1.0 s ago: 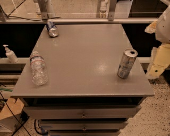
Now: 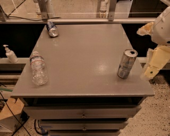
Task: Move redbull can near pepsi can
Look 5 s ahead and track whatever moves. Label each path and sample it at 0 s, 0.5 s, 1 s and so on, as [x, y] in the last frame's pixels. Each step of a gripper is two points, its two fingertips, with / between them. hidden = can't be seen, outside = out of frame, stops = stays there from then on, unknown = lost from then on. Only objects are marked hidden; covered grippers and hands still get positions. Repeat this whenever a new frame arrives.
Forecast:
slim silver Red Bull can: [127, 63] [127, 63] [127, 63] [127, 63] [127, 64] [126, 62] [122, 57] [119, 51] [118, 47] [113, 46] [104, 40]
robot gripper: [138, 32]/[142, 78] [130, 33]/[134, 77] [125, 34]/[128, 76] [122, 39]/[125, 75] [121, 47]/[122, 70] [121, 50]/[120, 63] [117, 45]/[117, 57] [114, 39]/[113, 50] [113, 35]/[113, 46] [109, 34]/[108, 44] [99, 29]/[99, 38]

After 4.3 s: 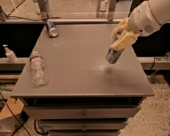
slim silver Red Bull can: [116, 48] [107, 42] [98, 36] [90, 31] [87, 31] [85, 32] [80, 30] [75, 30] [71, 30] [67, 30] [64, 31]
robot gripper: [112, 36]/[111, 46] [102, 31]/[102, 40] [93, 25]/[93, 34] [85, 21]/[86, 29] [83, 21]/[83, 29] [81, 22]/[80, 29] [75, 20]/[75, 27] [71, 20]/[70, 27] [67, 20]/[66, 27] [63, 21]/[63, 27] [60, 21]/[60, 28]

